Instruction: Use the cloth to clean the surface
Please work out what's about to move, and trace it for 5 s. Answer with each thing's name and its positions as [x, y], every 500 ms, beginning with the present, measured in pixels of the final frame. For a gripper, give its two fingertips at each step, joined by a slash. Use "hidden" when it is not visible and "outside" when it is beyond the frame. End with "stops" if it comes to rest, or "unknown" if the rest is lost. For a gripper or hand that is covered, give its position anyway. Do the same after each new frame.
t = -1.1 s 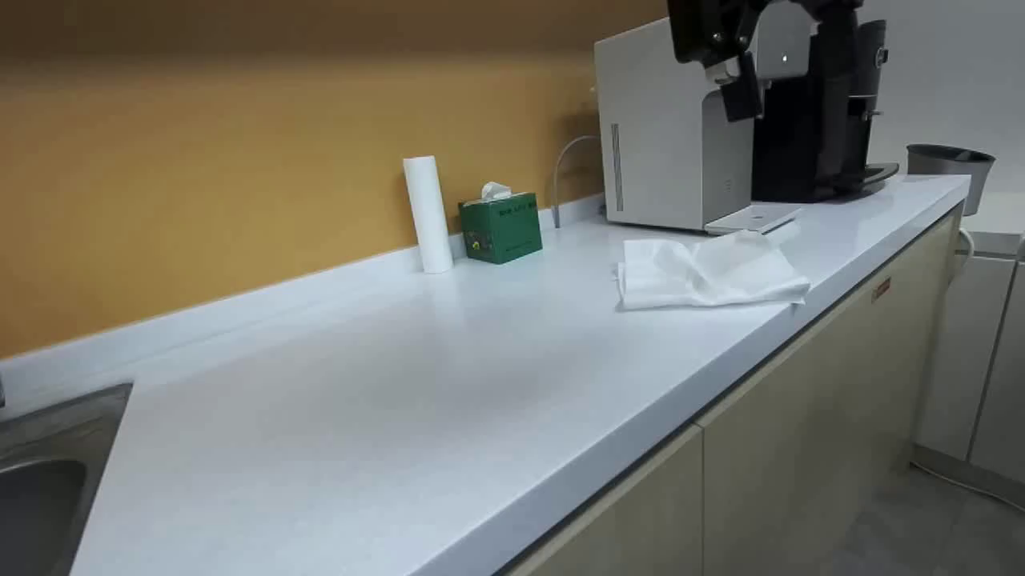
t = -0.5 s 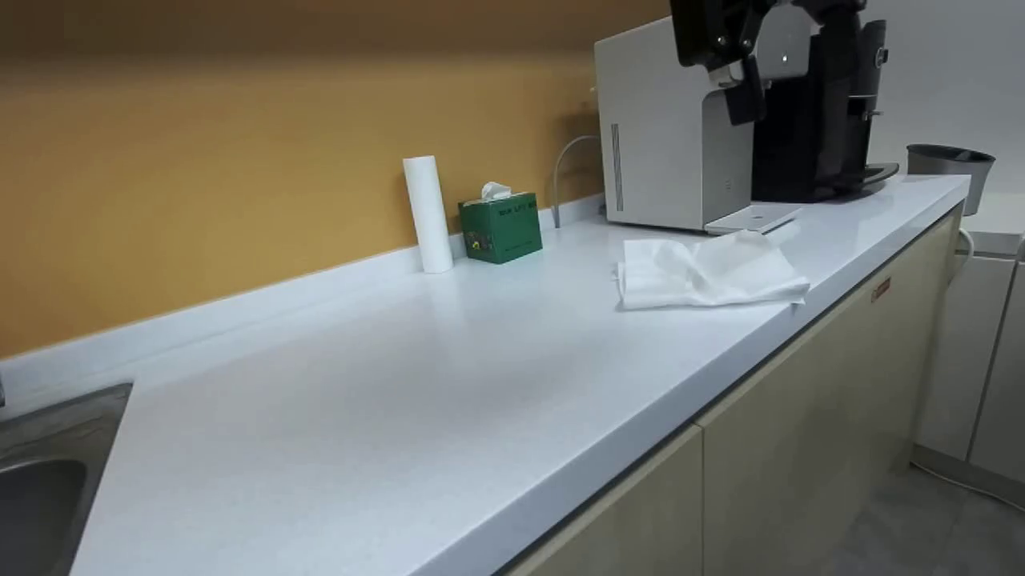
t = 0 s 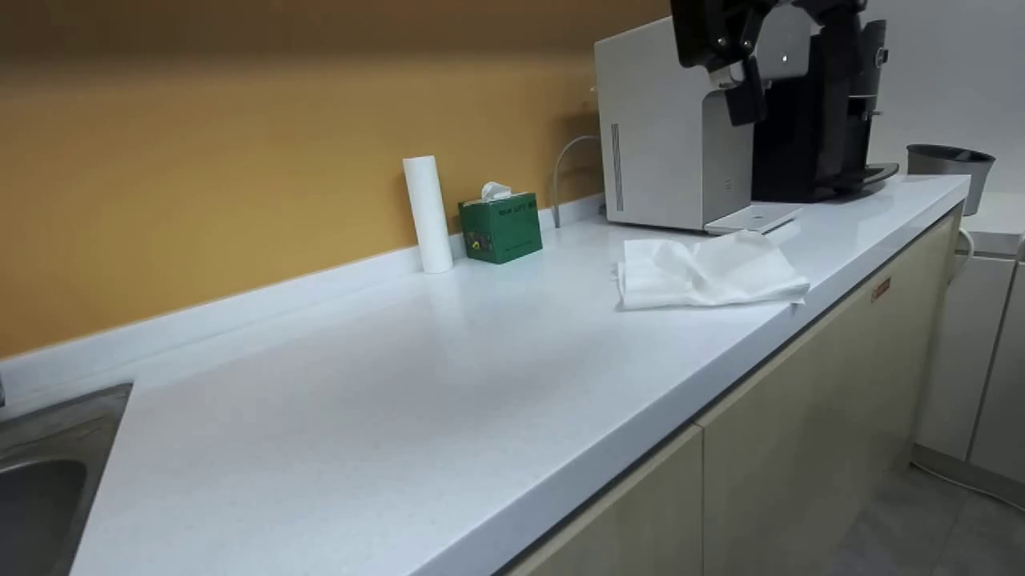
white cloth: [710, 272] [710, 272] [710, 272] [710, 272] [710, 272] [710, 272] [710, 272] [710, 272] [707, 273] [675, 285] [616, 319]
gripper: [839, 79]/[753, 121] [830, 82]/[746, 122] [782, 115]/[713, 144] [708, 158]/[636, 169] [684, 176]/[622, 180] [721, 181]/[662, 194] [720, 229]/[655, 240] [726, 256]/[658, 262] [727, 281]/[669, 283] [696, 295]/[673, 296] [628, 327]/[626, 327]

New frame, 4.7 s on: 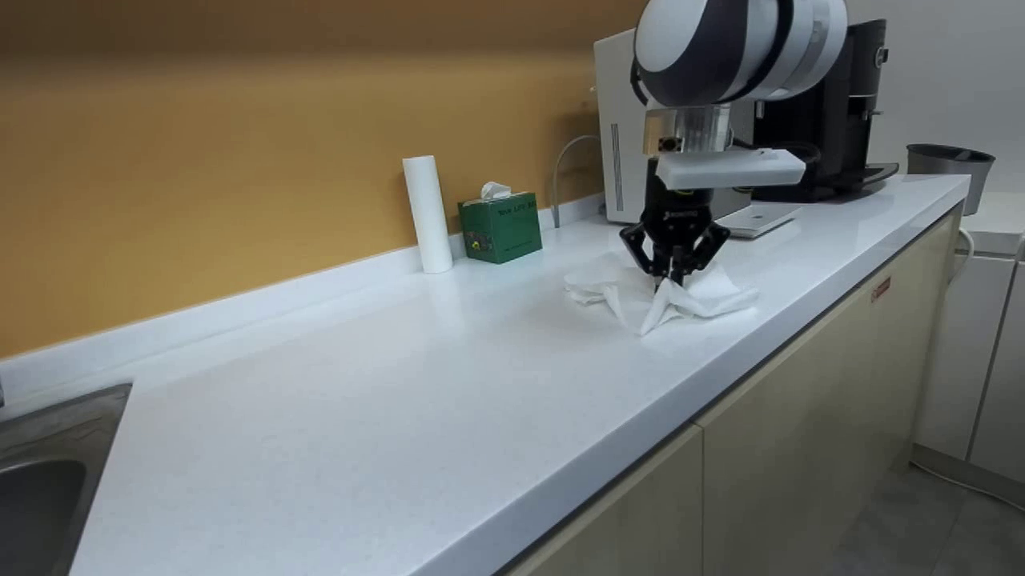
white cloth: [660, 291] [594, 333] [638, 305] [690, 271] [663, 265] [574, 285] [580, 292] [639, 292] [667, 287] stops
gripper: [675, 300]/[663, 301] [611, 344]/[609, 345] [620, 337]/[618, 338] [704, 281]/[702, 282] [682, 275]/[680, 276] [585, 295]/[583, 295] [537, 334]/[534, 335] [645, 314]/[643, 315] [678, 296]/[672, 298] [668, 248]/[626, 260] [678, 163]/[607, 186]

